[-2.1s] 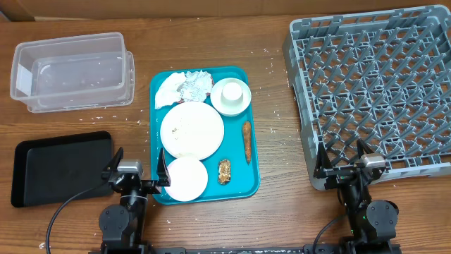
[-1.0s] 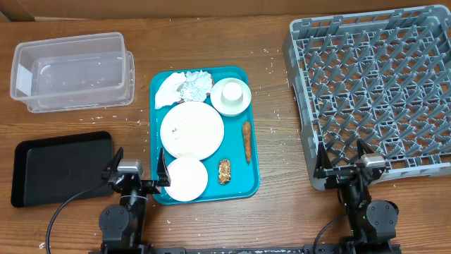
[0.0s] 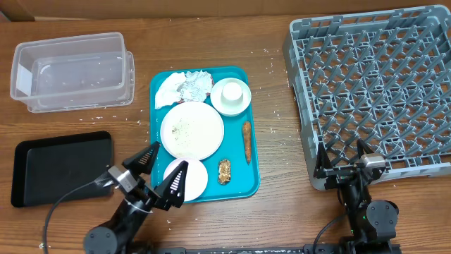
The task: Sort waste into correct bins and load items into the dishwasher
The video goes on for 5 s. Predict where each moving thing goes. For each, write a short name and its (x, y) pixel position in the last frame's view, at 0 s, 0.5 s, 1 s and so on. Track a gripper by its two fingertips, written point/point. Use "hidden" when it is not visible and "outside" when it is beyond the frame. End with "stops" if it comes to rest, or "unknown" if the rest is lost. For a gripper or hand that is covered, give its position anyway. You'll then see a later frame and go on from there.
white folded napkin: (169, 90) (169, 90) (169, 90) (169, 90) (169, 90) (169, 90) (169, 90) (169, 90) (168, 92) (168, 84) (167, 61)
robot's left gripper: (157, 142)/(184, 160) (151, 107)/(185, 117) (146, 48)/(181, 47) (151, 80)/(183, 74) (153, 80)/(185, 77) (159, 67)/(187, 68) (168, 79)/(189, 79) (168, 82)/(187, 82) (173, 83)/(183, 83) (176, 84)/(176, 84) (167, 45)/(168, 45)

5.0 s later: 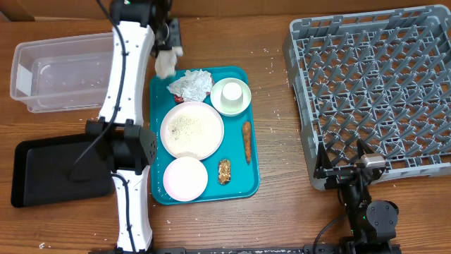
white folded napkin: (167, 61) (125, 47) (87, 59) (88, 80) (92, 79) stops
robot's left gripper: (167, 45)/(168, 45) (114, 21)/(114, 21) (58, 32)/(63, 28) (79, 51)/(87, 43) (142, 46)/(163, 30) (184, 64)/(205, 64) (180, 76)/(201, 76) (186, 75)/(205, 75) (187, 83)/(203, 83) (192, 84)/(198, 84) (191, 79)/(191, 79)

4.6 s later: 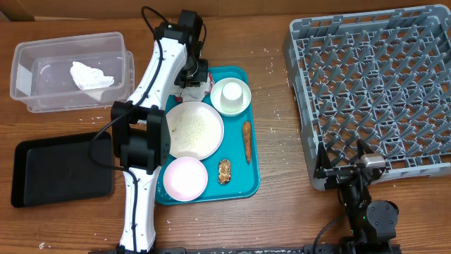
white crumpled napkin: (192, 87) (190, 77) (158, 37) (89, 56) (75, 80) stops
robot's left gripper: (193, 84)/(196, 84) (190, 71)/(190, 71) (155, 27)/(156, 27) (68, 32)/(79, 27) (77, 48)/(107, 29) (120, 25)/(158, 16) (185, 36)/(227, 38) (144, 81)/(191, 77) (97, 95)/(140, 79) (76, 93)/(114, 70) (81, 99)/(113, 75)
robot's right gripper: (321, 143)/(358, 140) (321, 143)/(358, 140) (321, 143)/(358, 140) (321, 143)/(358, 140) (321, 143)/(358, 140) (321, 143)/(358, 140) (321, 143)/(358, 140) (321, 143)/(358, 140) (321, 143)/(358, 140) (321, 143)/(359, 139) (298, 167)/(328, 138)

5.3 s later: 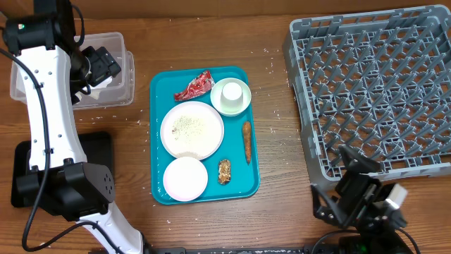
white cup: (232, 94) (232, 94) (232, 94) (232, 94) (232, 94) (232, 94) (232, 94) (231, 94) (241, 92) (321, 75) (401, 59)
robot's right gripper: (315, 179)/(342, 143) (330, 141)/(363, 108) (282, 54)/(315, 39) (217, 79)/(245, 69) (225, 79)/(256, 74) (219, 87)/(251, 83) (222, 92)/(249, 88) (217, 99)/(242, 96) (222, 100)/(240, 98) (241, 48)/(261, 48) (389, 23)/(409, 34)

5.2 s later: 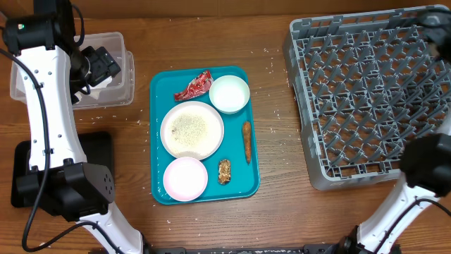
white cup: (438, 51) (422, 95) stops
robot's right gripper: (437, 43)/outside (425, 61)/(449, 88) (408, 52)/(435, 79) outside (447, 92)/(447, 92) (449, 92)/(449, 92) (437, 89)/(437, 89) (422, 71)/(422, 71) (425, 64)/(426, 64) (438, 75)/(438, 75) (437, 83)/(438, 84)

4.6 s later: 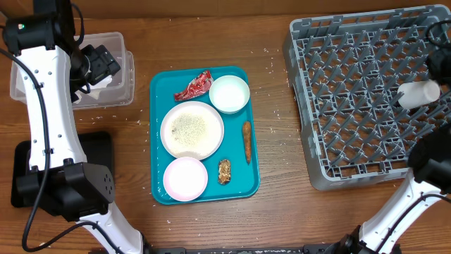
robot's right gripper: (432, 77)/(433, 78) (439, 84)/(439, 84) (430, 85)/(430, 86) (412, 78)/(412, 78) (363, 15)/(373, 34) (214, 70)/(244, 66) (206, 84)/(225, 81) (204, 94)/(219, 92) (207, 100)/(218, 99) (214, 101)/(214, 100) (221, 89)/(221, 89)

